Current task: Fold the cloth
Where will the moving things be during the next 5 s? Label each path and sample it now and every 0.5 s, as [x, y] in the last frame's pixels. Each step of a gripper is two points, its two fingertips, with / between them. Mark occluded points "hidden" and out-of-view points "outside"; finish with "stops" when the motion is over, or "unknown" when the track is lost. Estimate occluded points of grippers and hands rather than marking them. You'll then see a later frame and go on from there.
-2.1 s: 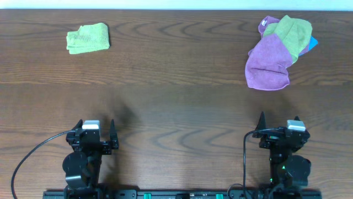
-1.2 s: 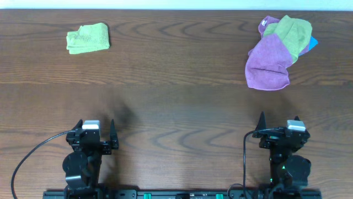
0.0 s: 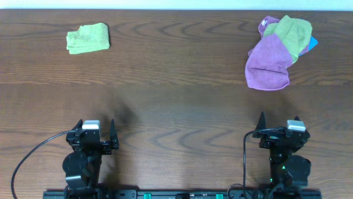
purple cloth: [268, 64] [268, 64] [268, 64] [268, 64] [268, 64] [267, 66] [267, 64] [257, 44] [251, 77] [237, 80] [221, 79]
robot's right gripper: [263, 113]/[294, 117] [282, 101]/[318, 109] [299, 62]/[332, 74] [280, 23]/[308, 30] [264, 41]/[287, 48] [260, 57]/[275, 61] [269, 56]/[269, 56] [266, 42]/[266, 42] [268, 77]/[268, 77] [249, 100]/[249, 100] [196, 75]/[196, 75]

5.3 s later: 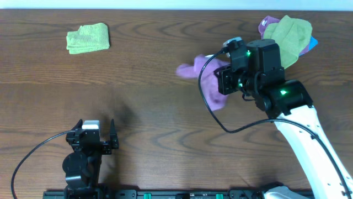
purple cloth: [211, 78] [207, 84] [182, 94] [175, 97] [175, 97] [190, 94] [210, 90] [215, 78] [205, 73] [207, 71] [208, 65]
robot's right gripper: [217, 72]/[217, 72] [188, 84]/[210, 70] [204, 106]/[218, 100] [200, 110]/[213, 104] [203, 105]/[213, 100] [215, 106]/[215, 106] [239, 77]/[239, 77] [237, 52]/[237, 52] [207, 55]/[207, 55] [220, 40]/[220, 40] [226, 42]/[253, 36]

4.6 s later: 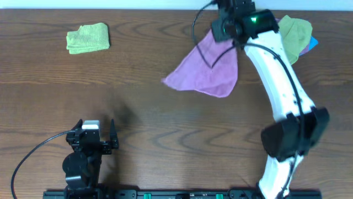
purple cloth: [208, 70] [208, 63] [207, 62] [207, 62] [207, 62] [207, 62] [207, 62] [207, 62] [206, 65] [200, 73] [195, 82]
robot's right gripper: [225, 23]/[225, 23] [224, 56]/[250, 49] [221, 72]/[239, 67] [234, 89]/[255, 83] [215, 92]/[223, 89] [209, 86]/[212, 85] [207, 78]/[207, 78] [206, 80]/[206, 80] [208, 86]/[208, 86] [205, 103]/[205, 103] [181, 124]/[181, 124]

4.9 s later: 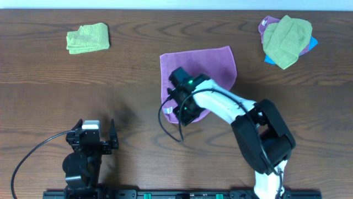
robot's left gripper: [83, 119]/[112, 120] [83, 119]/[112, 120] [81, 119]/[110, 119] [119, 115]/[142, 129] [138, 124]/[152, 147] [133, 118]/[147, 129] [160, 86]/[179, 95] [159, 67]/[179, 75] [158, 60]/[166, 62] [165, 58]/[165, 58] [167, 61]/[167, 61]
robot's right gripper: [185, 121]/[185, 121] [174, 118]/[175, 117] [191, 93]/[212, 75] [230, 123]/[260, 100] [248, 154]/[280, 129] [251, 145]/[286, 122] [281, 156]/[322, 143] [241, 122]/[276, 117] [245, 109]/[278, 110] [248, 104]/[278, 105] [245, 103]/[276, 103]

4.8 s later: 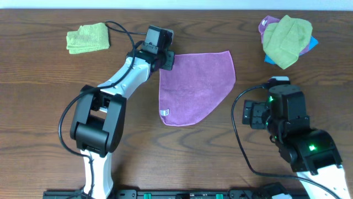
purple cloth: [194, 85] [194, 85] [187, 81] [180, 78] [176, 76] [176, 76] [176, 76] [175, 77] [173, 78] stops
robot's left gripper: [167, 57]/[168, 57] [167, 63]/[167, 63] [164, 62]/[164, 62] [149, 57]/[149, 57] [146, 57]/[146, 57] [145, 56]/[146, 56] [145, 56]/[146, 56] [145, 56]/[146, 56] [145, 56]/[145, 56] [148, 48]/[149, 48] [171, 53]/[171, 53]
robot's right gripper: [246, 104]/[276, 104] [244, 103]/[274, 103] [241, 105]/[272, 104] [231, 100]/[259, 97] [220, 86]/[244, 82] [211, 75]/[229, 71] [206, 75]/[220, 73] [201, 74]/[213, 73] [192, 83]/[199, 84] [194, 84]/[198, 86] [199, 80]/[204, 82]

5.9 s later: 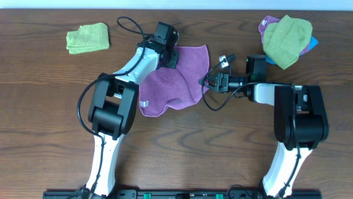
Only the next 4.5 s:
purple cloth: [173, 79] [168, 81] [169, 80] [174, 84] [174, 84] [173, 84] [173, 85] [174, 86] [175, 88] [176, 89]
robot's left gripper: [170, 59]/[170, 59] [167, 58]/[168, 58] [167, 58]/[167, 58] [167, 58]/[167, 58] [162, 59]/[162, 59] [163, 59]/[164, 59] [165, 61]/[165, 61] [171, 67]/[171, 67] stops
robot's right gripper: [199, 82]/[202, 83] [186, 91]/[187, 93] [199, 76]/[199, 78] [210, 64]/[209, 68] [214, 77]/[214, 77] [208, 57]/[208, 57] [200, 69]/[200, 69] [200, 66]/[200, 66] [203, 69]/[203, 69] [203, 71]/[203, 71]

